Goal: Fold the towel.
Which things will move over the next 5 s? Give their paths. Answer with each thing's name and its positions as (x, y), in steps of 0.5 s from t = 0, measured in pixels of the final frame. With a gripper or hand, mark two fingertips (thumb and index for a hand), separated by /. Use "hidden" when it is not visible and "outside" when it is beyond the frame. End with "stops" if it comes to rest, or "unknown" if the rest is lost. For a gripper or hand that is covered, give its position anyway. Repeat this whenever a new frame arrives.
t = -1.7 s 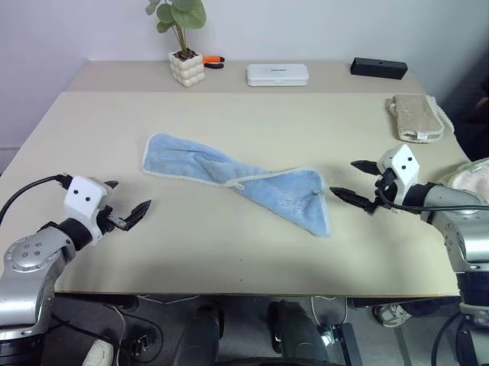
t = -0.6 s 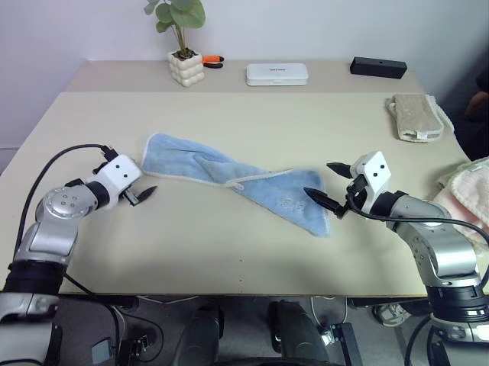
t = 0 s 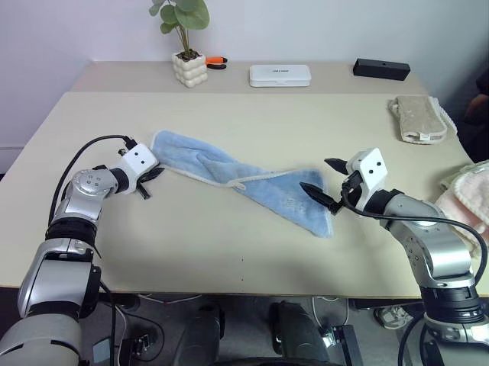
light blue towel: (244, 180) (242, 180) (241, 180) (245, 180) (245, 184) (240, 189) (238, 190) (232, 151) (220, 86) (222, 141) (225, 200)
pale pink towel: (468, 206) (468, 206) (468, 206) (468, 206) (467, 204) (466, 202) (466, 202) (466, 202) (456, 192) (462, 199) (468, 205)
pale green towel: (470, 181) (470, 181) (470, 181) (470, 181) (468, 179) (466, 175) (466, 175) (466, 175) (455, 168) (463, 174) (470, 180)
left gripper: (160, 165)/(164, 169) (150, 169)/(166, 180) (142, 168)/(168, 184) (162, 167)/(174, 174) (172, 183)/(175, 186) (165, 212)/(167, 214) (159, 217)/(161, 219) (143, 152)/(144, 155) (108, 69)/(110, 72) (107, 145)/(108, 148) (117, 210)/(119, 212)
right gripper: (324, 159)/(300, 182) (318, 161)/(294, 184) (312, 162)/(290, 185) (315, 165)/(291, 188) (322, 160)/(298, 185) (322, 151)/(302, 177) (306, 158)/(295, 175) (318, 117)/(314, 122) (340, 46)/(338, 49) (335, 119)/(333, 124) (327, 188)/(325, 193)
human hand: (463, 115)/(466, 120) (463, 114)/(466, 118) (464, 114)/(467, 119) (463, 114)/(466, 119) (458, 113)/(461, 118) (452, 111)/(455, 116) (453, 110)/(455, 115) (451, 109)/(453, 114) outside outside (461, 108)/(465, 114)

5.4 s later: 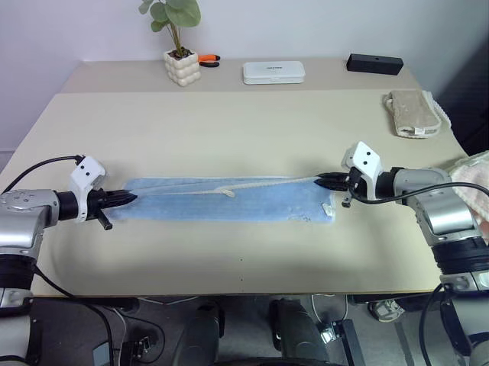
light blue towel: (225, 199) (225, 198) (220, 196) (215, 194) (215, 194) (215, 194) (215, 194) (218, 193) (224, 198) (233, 206) (233, 206)
left gripper: (136, 195)/(138, 197) (131, 185)/(142, 195) (122, 183)/(138, 192) (115, 178)/(138, 189) (104, 159)/(133, 170) (110, 164)/(138, 180) (125, 185)/(146, 210) (123, 199)/(132, 212) (127, 196)/(135, 207) (130, 188)/(147, 213) (240, 221)/(254, 255)
right gripper: (316, 176)/(313, 181) (318, 169)/(308, 189) (318, 170)/(308, 189) (310, 175)/(301, 195) (299, 183)/(290, 203) (305, 186)/(295, 212) (313, 189)/(304, 222) (312, 201)/(308, 217) (325, 201)/(319, 215) (342, 194)/(326, 223) (335, 238)/(315, 242)

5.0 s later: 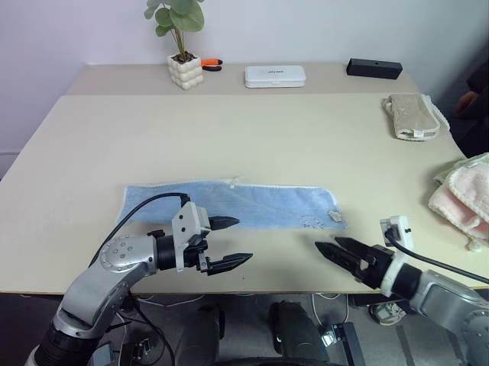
light blue towel: (233, 206) (238, 206) (263, 205) (276, 207) (263, 208) (264, 208) (264, 208) (264, 208) (265, 208) (251, 205) (237, 201)
left gripper: (240, 221)/(254, 255) (239, 218)/(254, 249) (240, 212)/(256, 241) (245, 207)/(261, 236) (244, 207)/(261, 235) (240, 204)/(258, 231) (232, 209)/(252, 235) (201, 228)/(220, 237) (198, 218)/(201, 215) (171, 199)/(174, 199) (181, 179)/(184, 180)
right gripper: (335, 238)/(315, 242) (328, 208)/(326, 205) (360, 200)/(358, 198) (345, 184)/(342, 187) (305, 205)/(301, 210) (311, 184)/(302, 197) (299, 197)/(296, 205) (290, 172)/(280, 203) (277, 180)/(266, 214) (276, 177)/(264, 211) (278, 175)/(265, 208)
human hand: (455, 109)/(458, 114) (457, 110)/(460, 116) (460, 112)/(463, 118) (460, 110)/(463, 116) (463, 112)/(466, 117) (461, 112)/(464, 117) (462, 112)/(465, 118) (464, 114)/(467, 119) (465, 116)/(468, 122) stops

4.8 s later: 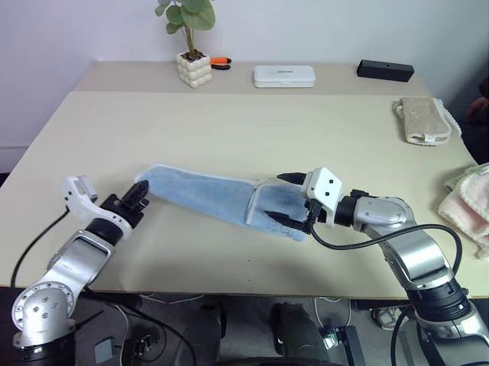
light blue towel: (229, 201) (248, 200) (257, 207) (259, 209) (260, 210) (260, 208) (260, 209) (254, 211) (346, 158) (383, 164) (400, 188)
left gripper: (145, 181)/(148, 181) (235, 176)/(238, 178) (284, 217)/(287, 220) (246, 181)/(255, 191) (248, 196)/(251, 200) (240, 200)/(242, 202) (219, 212)/(221, 214) (220, 216)/(222, 219) (233, 209)/(235, 211) (240, 204)/(242, 207) (245, 201)/(247, 204)
right gripper: (276, 176)/(264, 210) (282, 172)/(267, 205) (331, 178)/(311, 205) (336, 173)/(324, 189) (292, 189)/(288, 194) (285, 198)/(280, 203) (300, 202)/(279, 210) (277, 207)/(269, 206) (362, 156)/(360, 151) (412, 161)/(412, 155) (446, 183)/(449, 176)
human hand: (467, 117)/(470, 123) (466, 117)/(469, 123) (458, 111)/(461, 116) (460, 112)/(463, 117) (459, 112)/(462, 117) (458, 112)/(461, 117) (459, 115)/(463, 119) outside outside outside (461, 110)/(456, 114)

